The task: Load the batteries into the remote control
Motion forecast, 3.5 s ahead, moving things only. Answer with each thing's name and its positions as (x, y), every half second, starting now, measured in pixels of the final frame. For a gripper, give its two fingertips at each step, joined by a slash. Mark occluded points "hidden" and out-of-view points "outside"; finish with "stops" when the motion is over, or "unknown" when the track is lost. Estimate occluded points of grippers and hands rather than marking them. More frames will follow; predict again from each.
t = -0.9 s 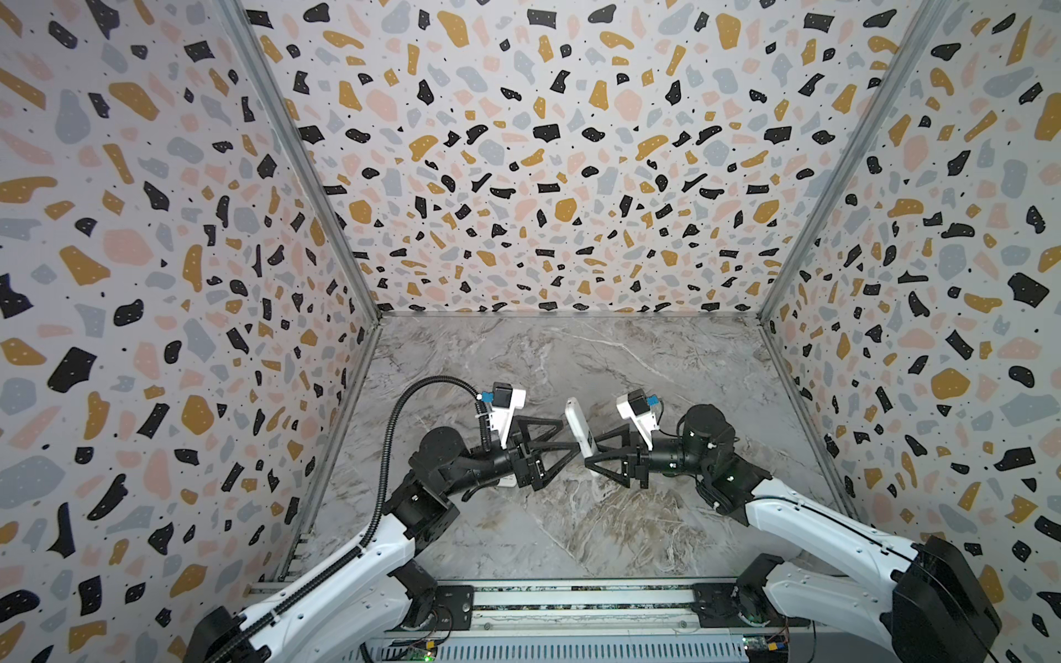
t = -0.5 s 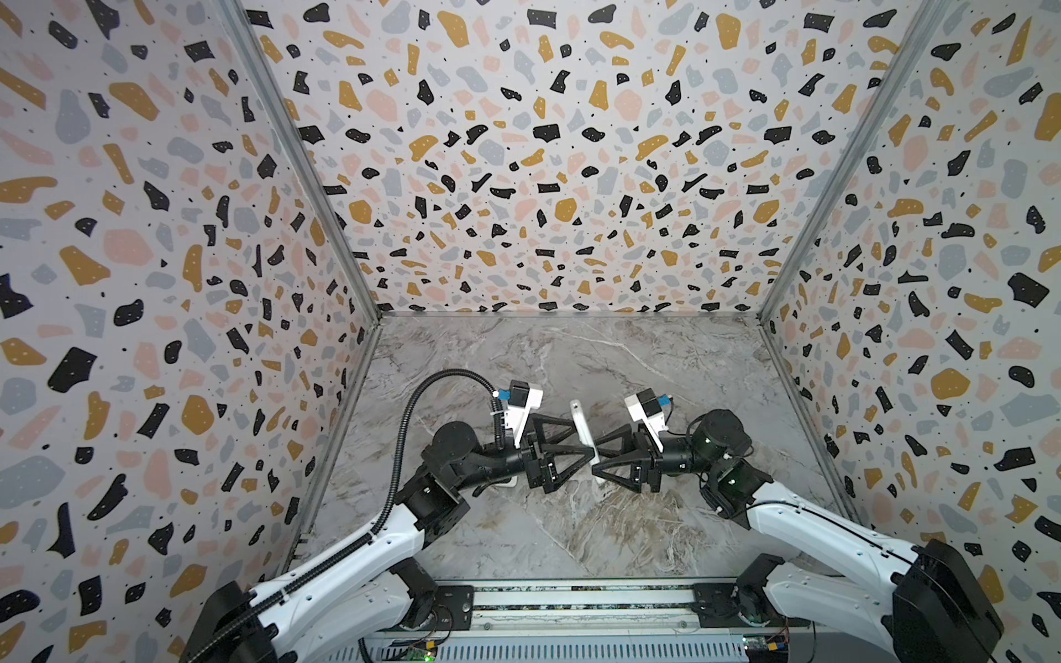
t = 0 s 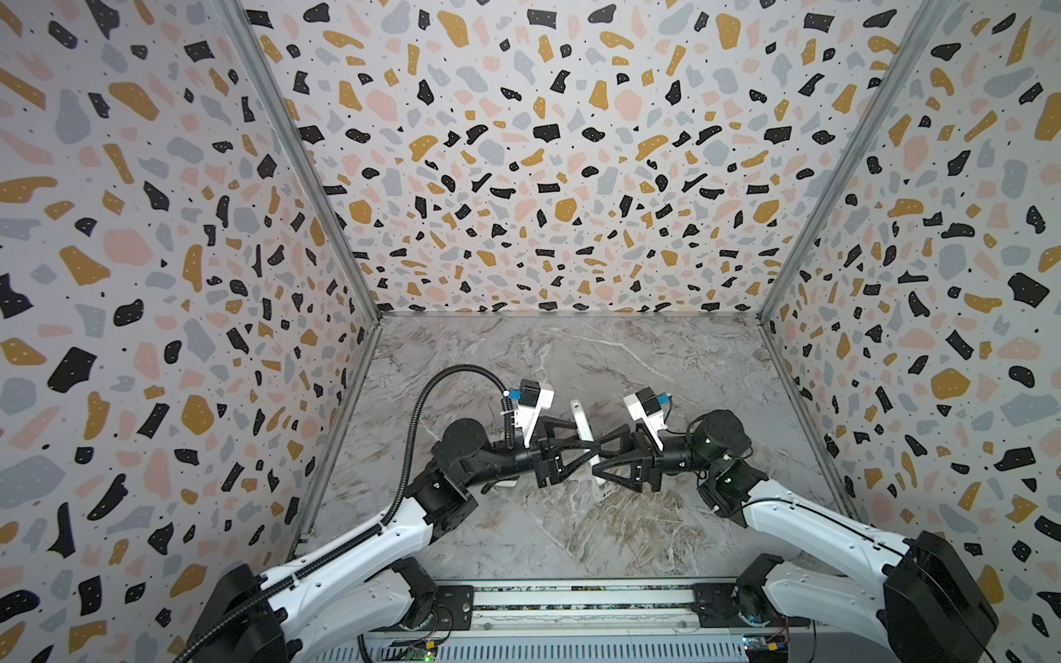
red and white remote control: (584, 429) (580, 421) (558, 458) (555, 477) stops
robot's left gripper: (591, 437)/(598, 454) (578, 417)/(594, 426) (548, 458)/(569, 460) (548, 471)/(571, 472) (545, 451)/(585, 452) (439, 403)/(480, 387) (394, 425)/(438, 408) (392, 432)/(434, 418)
robot's right gripper: (593, 468)/(587, 448) (601, 455)/(609, 425) (614, 438)/(645, 421) (619, 442)/(653, 425) (640, 432)/(678, 418) (700, 429)/(746, 432) (699, 426)/(742, 427) (697, 416)/(739, 416)

